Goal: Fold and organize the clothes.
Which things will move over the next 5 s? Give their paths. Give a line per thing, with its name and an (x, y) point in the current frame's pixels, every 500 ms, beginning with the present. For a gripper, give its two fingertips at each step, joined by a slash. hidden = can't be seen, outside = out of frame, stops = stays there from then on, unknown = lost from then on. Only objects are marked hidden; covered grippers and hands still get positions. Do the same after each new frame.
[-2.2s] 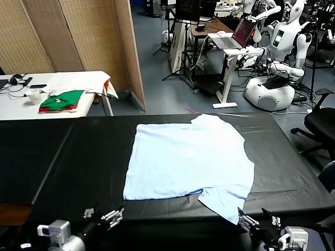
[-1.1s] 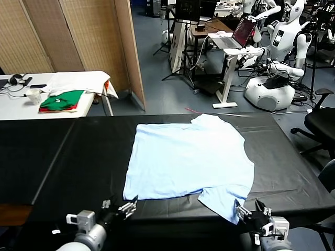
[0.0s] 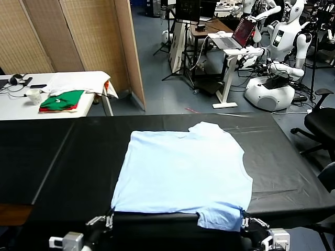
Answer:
light blue T-shirt: (185, 175) (185, 168) (184, 160) (185, 155) (185, 155) (185, 156) (184, 158) (182, 160) (177, 168) (173, 175) (172, 176)
robot's left gripper: (106, 205)/(109, 205) (111, 180)/(113, 180) (113, 165)/(115, 165) (118, 160)/(120, 160) (104, 167)/(124, 167) (104, 176)/(125, 176) (111, 180)/(123, 180) (103, 186)/(105, 186) (93, 206)/(98, 206) (79, 200)/(105, 199) (92, 162)/(114, 160)
robot's right gripper: (238, 188)/(236, 188) (236, 164)/(234, 164) (231, 148)/(230, 148) (229, 151)/(225, 151) (250, 166)/(229, 166) (258, 171)/(237, 170) (248, 171)/(246, 171) (244, 182)/(242, 182) (246, 189)/(235, 190) (250, 165)/(226, 170) (237, 135)/(217, 138)

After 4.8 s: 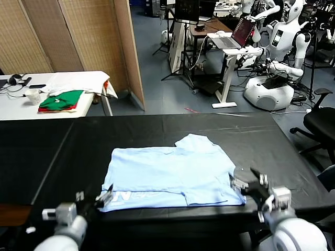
light blue T-shirt: (172, 176) (172, 176) (172, 176) (172, 176) (173, 176) (173, 175) (173, 176) (172, 181) (172, 185) (171, 187) (170, 188)
robot's left gripper: (86, 178)/(109, 177) (95, 150)/(114, 148) (99, 146)/(117, 145) (100, 150)/(116, 148) (108, 149)/(111, 149) (108, 146)/(110, 146) (105, 148)/(107, 148) (104, 159)/(106, 159) (102, 177)/(104, 177) (97, 181)/(101, 182) (79, 171)/(103, 172)
robot's right gripper: (244, 143)/(222, 146) (228, 129)/(210, 132) (217, 128)/(200, 130) (209, 129)/(198, 131) (203, 130)/(202, 130) (207, 122)/(205, 123) (217, 124)/(215, 125) (224, 143)/(222, 144) (226, 168)/(224, 168) (229, 171)/(219, 173) (245, 149)/(223, 151)

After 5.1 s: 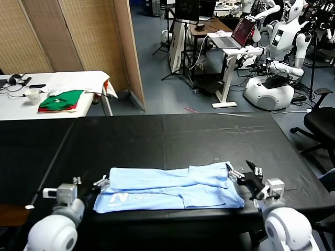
light blue T-shirt: (170, 188) (170, 188) (170, 188) (170, 188) (170, 186) (170, 184) (171, 183) (171, 183) (161, 182) (149, 181) (145, 181)
robot's left gripper: (80, 170)/(104, 170) (92, 165)/(113, 165) (98, 169)/(116, 168) (103, 169)/(105, 169) (103, 162)/(106, 162) (85, 167)/(106, 165) (87, 178)/(108, 175) (90, 184)/(110, 180) (102, 183)/(108, 182) (92, 176)/(95, 176) (72, 165)/(75, 166)
robot's right gripper: (244, 147)/(223, 149) (237, 152)/(218, 152) (235, 154)/(216, 153) (228, 152)/(226, 152) (227, 147)/(221, 147) (242, 147)/(222, 147) (245, 150)/(224, 150) (244, 150)/(223, 150) (243, 148)/(222, 148) (243, 148)/(222, 147) (243, 151)/(221, 151)

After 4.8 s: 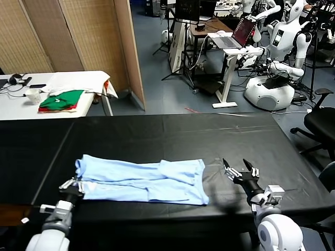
light blue T-shirt: (141, 181) (151, 181) (161, 181) (166, 182) (168, 182) (169, 182) (170, 182) (170, 182) (171, 182) (172, 182) (144, 179)
robot's left gripper: (72, 170)/(75, 170) (102, 166)/(105, 166) (150, 166)/(152, 167) (169, 166)/(172, 166) (181, 166)/(183, 166) (183, 169)/(194, 170) (159, 162)/(179, 162) (120, 165)/(141, 165) (125, 172)/(142, 167) (133, 175)/(139, 172) (114, 168)/(116, 168)
robot's right gripper: (242, 149)/(221, 149) (247, 157)/(226, 156) (253, 166)/(231, 165) (252, 166)/(230, 165) (251, 167)/(229, 166) (245, 164)/(224, 164) (225, 158)/(204, 162) (219, 157)/(198, 162) (224, 151)/(203, 154) (224, 148)/(203, 151) (232, 151)/(210, 153)

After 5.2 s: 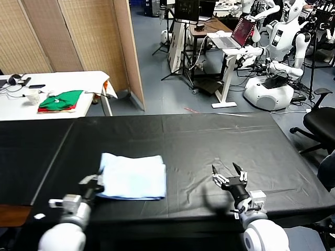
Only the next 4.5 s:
light blue T-shirt: (132, 177) (84, 170) (82, 168) (102, 172) (122, 175) (141, 176) (160, 175) (165, 175) stops
robot's left gripper: (96, 165)/(99, 165) (39, 146)/(43, 146) (104, 158)/(107, 158) (133, 159)/(140, 159) (106, 153)/(128, 153) (89, 160)/(112, 159) (87, 163)/(111, 161) (84, 164)/(108, 163) (83, 174)/(107, 173) (83, 191)/(108, 190)
robot's right gripper: (232, 153)/(210, 155) (226, 155)/(205, 157) (222, 159)/(201, 161) (200, 161)/(180, 164) (168, 162)/(149, 168) (157, 170)/(146, 172) (184, 165)/(182, 165) (210, 160)/(191, 165) (230, 153)/(207, 159) (242, 169)/(217, 173)

